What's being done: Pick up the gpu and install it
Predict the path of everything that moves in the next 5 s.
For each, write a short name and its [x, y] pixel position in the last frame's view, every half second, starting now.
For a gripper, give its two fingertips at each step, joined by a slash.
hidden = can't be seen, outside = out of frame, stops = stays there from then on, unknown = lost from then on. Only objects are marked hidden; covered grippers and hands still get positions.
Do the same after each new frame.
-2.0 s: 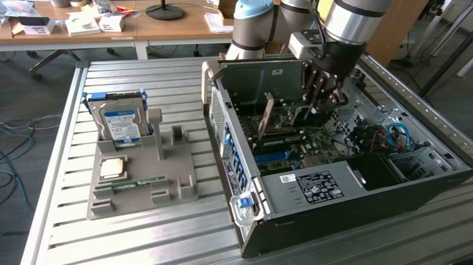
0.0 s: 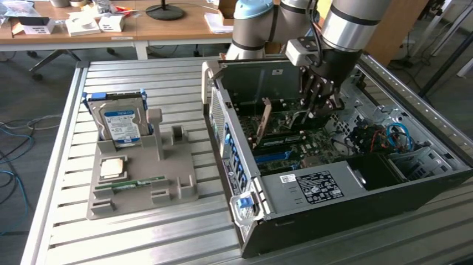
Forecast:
graphics card with metal bracket: [293, 121] [293, 122] [292, 123] [290, 126] [289, 127] [289, 128] [287, 129] [287, 130] stops
gripper: [303, 117]/[306, 122] [303, 117]/[306, 123] [301, 120]/[305, 125] [300, 122]/[303, 127] [299, 123]/[303, 128] [299, 124]/[302, 130] [298, 125]/[301, 130] [297, 126]/[300, 131] stops

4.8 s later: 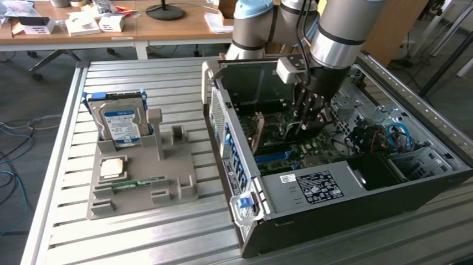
graphics card with metal bracket: [286, 132] [284, 133] [283, 134] [281, 135] [281, 136] [280, 137] stops
gripper: [297, 128]/[300, 133] [294, 128]/[297, 134] [292, 130]/[295, 136] [292, 131]/[295, 136] [291, 132]/[294, 137] [291, 133]/[294, 138] stops

